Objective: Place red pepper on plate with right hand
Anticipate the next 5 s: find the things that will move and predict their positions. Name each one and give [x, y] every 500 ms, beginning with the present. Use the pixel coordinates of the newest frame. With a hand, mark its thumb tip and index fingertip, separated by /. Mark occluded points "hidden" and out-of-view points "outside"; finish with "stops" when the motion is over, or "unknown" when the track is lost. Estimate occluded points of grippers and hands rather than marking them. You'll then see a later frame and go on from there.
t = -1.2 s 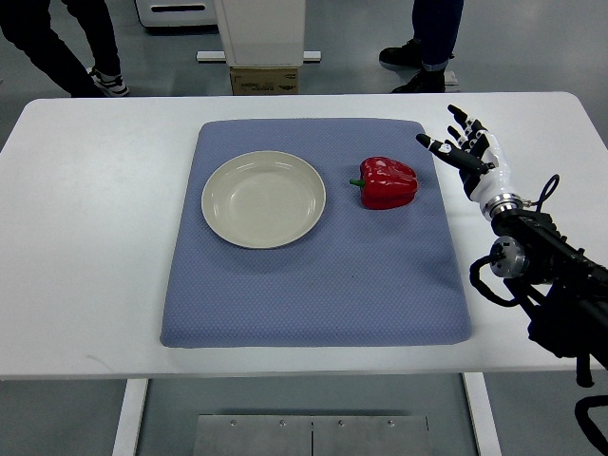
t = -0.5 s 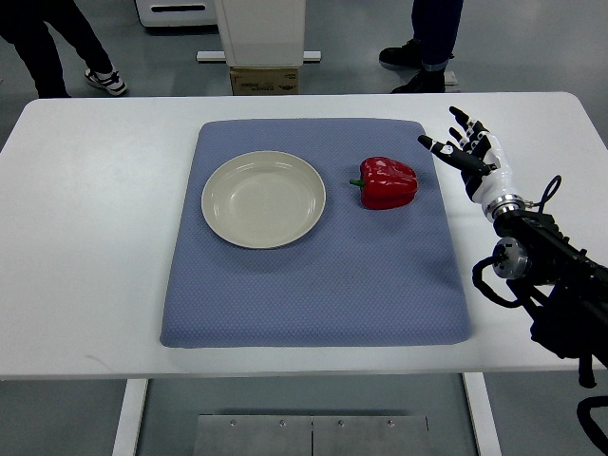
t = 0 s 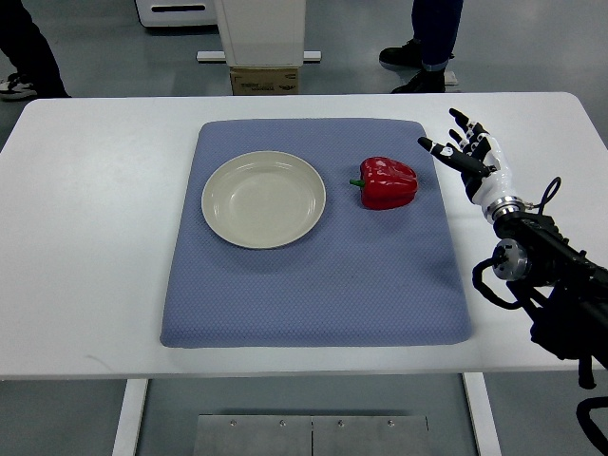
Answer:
red bell pepper: [388, 182] [388, 182] [388, 182] [388, 182] [388, 182] [388, 182] [388, 182] [388, 182] [388, 182] [378, 171] [362, 153]
right robot hand: [419, 140]/[450, 110] [414, 133]/[445, 103] [413, 138]/[441, 100] [412, 143]/[436, 98] [407, 152]/[424, 100] [383, 180]/[380, 120] [372, 195]/[357, 134] [370, 205]/[350, 147] [374, 213]/[353, 157] [366, 202]/[347, 148] [349, 182]/[333, 129]

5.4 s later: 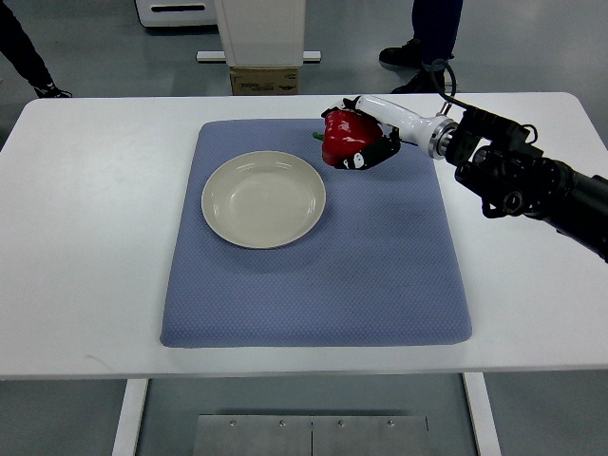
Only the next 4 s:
red bell pepper: [351, 139] [311, 152] [272, 165] [268, 178] [272, 190] [278, 191] [281, 200] stops
right robot hand: [335, 166]/[322, 115] [297, 180]/[279, 127] [260, 194]/[236, 138] [256, 207]/[232, 152] [260, 219]/[237, 166] [267, 223]/[239, 163] [266, 194]/[246, 129] [291, 164]/[290, 102] [353, 133]/[369, 84]

